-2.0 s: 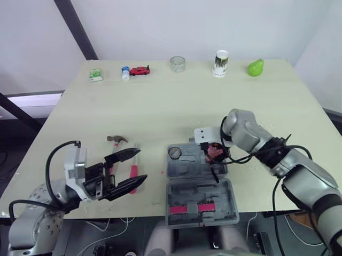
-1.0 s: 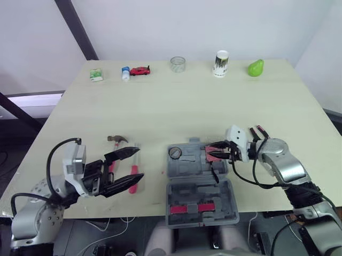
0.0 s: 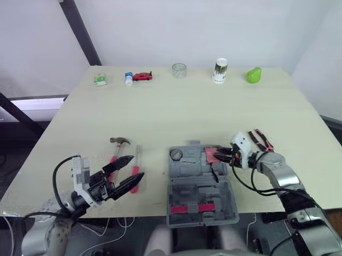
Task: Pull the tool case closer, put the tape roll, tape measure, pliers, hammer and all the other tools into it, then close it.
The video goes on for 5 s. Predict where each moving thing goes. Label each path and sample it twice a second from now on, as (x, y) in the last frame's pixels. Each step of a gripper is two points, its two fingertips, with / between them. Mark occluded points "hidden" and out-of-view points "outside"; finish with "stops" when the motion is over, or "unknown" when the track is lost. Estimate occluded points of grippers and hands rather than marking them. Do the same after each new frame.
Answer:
pink and black pliers: (266, 145) (266, 145) (266, 145) (266, 145) (266, 145) (266, 145) (262, 141) (257, 135) (252, 129) (202, 159) (194, 165)
left gripper: (134, 156)/(145, 172) (104, 178)/(120, 184) (93, 187)/(111, 191) (119, 161)/(136, 170) (149, 147)/(160, 166) (155, 153)/(159, 179) (152, 146)/(158, 172) (149, 139)/(156, 164) (145, 132)/(155, 155) (118, 147)/(121, 169) (118, 153)/(121, 177)
right gripper: (213, 155)/(216, 150) (251, 173)/(263, 161) (280, 189)/(295, 176) (255, 164)/(269, 149) (259, 147)/(275, 138) (266, 153)/(280, 148) (262, 150)/(274, 145) (261, 145)/(269, 140) (260, 140)/(263, 134) (215, 162)/(216, 156) (206, 167)/(208, 162)

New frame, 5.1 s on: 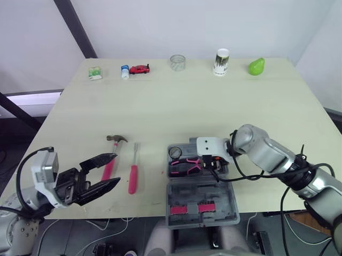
left gripper: (118, 155)/(121, 178) (119, 154)/(122, 177) (121, 153)/(125, 177) (122, 153)/(126, 177) (122, 156)/(127, 177) (115, 163)/(126, 179) (108, 171)/(124, 181) (115, 173)/(128, 183) (124, 173)/(134, 186) (144, 180)/(148, 185) (157, 181)/(158, 183)
right gripper: (205, 169)/(206, 164) (200, 171)/(201, 164) (193, 168)/(194, 162) (187, 163)/(188, 159) (194, 166)/(195, 162) (212, 169)/(215, 163) (230, 172)/(235, 164) (238, 172)/(244, 162) (244, 172)/(250, 159) (236, 176)/(238, 172) (227, 178)/(228, 176)

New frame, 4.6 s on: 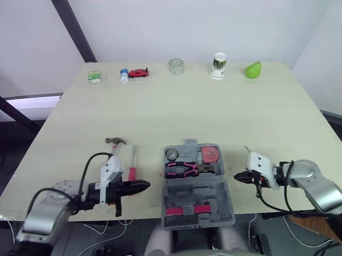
grey tool case: (197, 187) (197, 186) (196, 184) (194, 179) (194, 173) (194, 171) (197, 170) (201, 169) (204, 167) (202, 168) (201, 169)
pink tape measure: (210, 154) (210, 154) (209, 152) (208, 149) (209, 145) (209, 143) (212, 143) (214, 142) (217, 141) (215, 141) (214, 141)
pink and black pliers: (189, 170) (189, 169) (188, 167) (187, 162) (188, 158) (188, 156) (191, 155) (194, 154) (197, 153) (196, 153) (194, 154)
left gripper: (149, 182)/(151, 185) (159, 181)/(160, 183) (165, 179)/(167, 180) (166, 173)/(167, 174) (166, 168)/(168, 169) (167, 165)/(169, 166) (171, 164)/(172, 165) (174, 163)/(175, 164) stops
right gripper: (234, 178)/(235, 175) (225, 178)/(226, 176) (219, 176)/(220, 175) (217, 172)/(218, 170) (217, 168)/(218, 166) (217, 165)/(218, 164) (220, 164)/(221, 163) (223, 163)/(224, 162) stops

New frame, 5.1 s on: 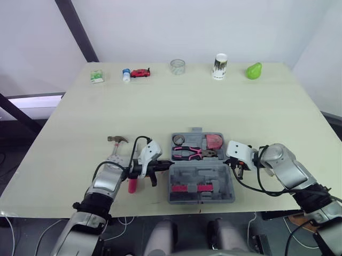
clear tester screwdriver: (262, 162) (262, 162) (262, 162) (262, 162) (262, 162) (262, 162) (262, 162) (262, 162) (260, 165) (258, 170) (257, 173)
left gripper: (174, 162)/(175, 163) (172, 163)/(174, 164) (172, 163)/(173, 164) (143, 164)/(149, 166) (114, 165)/(125, 168) (122, 159)/(133, 168) (140, 153)/(150, 168) (158, 146)/(166, 168) (161, 147)/(169, 170) (161, 150)/(168, 173) (159, 153)/(165, 176)
right gripper: (223, 163)/(224, 162) (221, 164)/(222, 162) (221, 164)/(222, 162) (240, 166)/(244, 160) (260, 169)/(267, 159) (261, 169)/(270, 158) (256, 168)/(269, 157) (252, 168)/(267, 157) (251, 172)/(265, 162) (251, 177)/(264, 169) (252, 174)/(262, 167)

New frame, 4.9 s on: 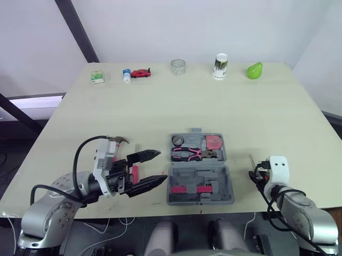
clear tester screwdriver: (256, 173) (258, 173) (259, 174) (264, 174) (265, 171) (261, 171) (257, 174) (256, 174) (254, 172) (222, 163) (200, 162)
left gripper: (161, 153)/(168, 175) (150, 153)/(152, 178) (147, 154)/(147, 182) (149, 155)/(150, 183) (149, 153)/(151, 180) (150, 154)/(150, 181) (150, 156)/(149, 183) (149, 156)/(149, 182) (153, 153)/(152, 180) (146, 152)/(145, 180) (137, 155)/(135, 183)
right gripper: (249, 172)/(262, 168) (263, 180)/(261, 161) (272, 181)/(254, 168) (269, 179)/(258, 175) (265, 175)/(265, 171) (258, 172)/(262, 169) (253, 174)/(263, 172) (252, 175)/(266, 173) (249, 171)/(257, 169) (220, 164)/(223, 160) (199, 165)/(200, 160)

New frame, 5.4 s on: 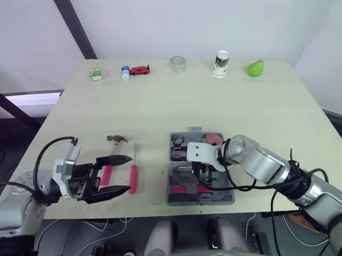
left gripper: (133, 159)/(131, 187) (133, 161)/(131, 188) (133, 161)/(131, 189) (133, 161)/(131, 190) (134, 161)/(133, 190) (135, 161)/(134, 189) (135, 158)/(138, 182) (109, 167)/(124, 178) (94, 176)/(113, 182) (85, 185)/(105, 189) (92, 155)/(114, 156)
right gripper: (196, 172)/(197, 167) (192, 172)/(193, 167) (189, 171)/(190, 167) (181, 174)/(186, 163) (181, 170)/(184, 164) (185, 169)/(187, 167) (189, 168)/(191, 165) (221, 164)/(224, 157) (243, 175)/(248, 161) (261, 188)/(269, 167) (227, 171)/(231, 142)

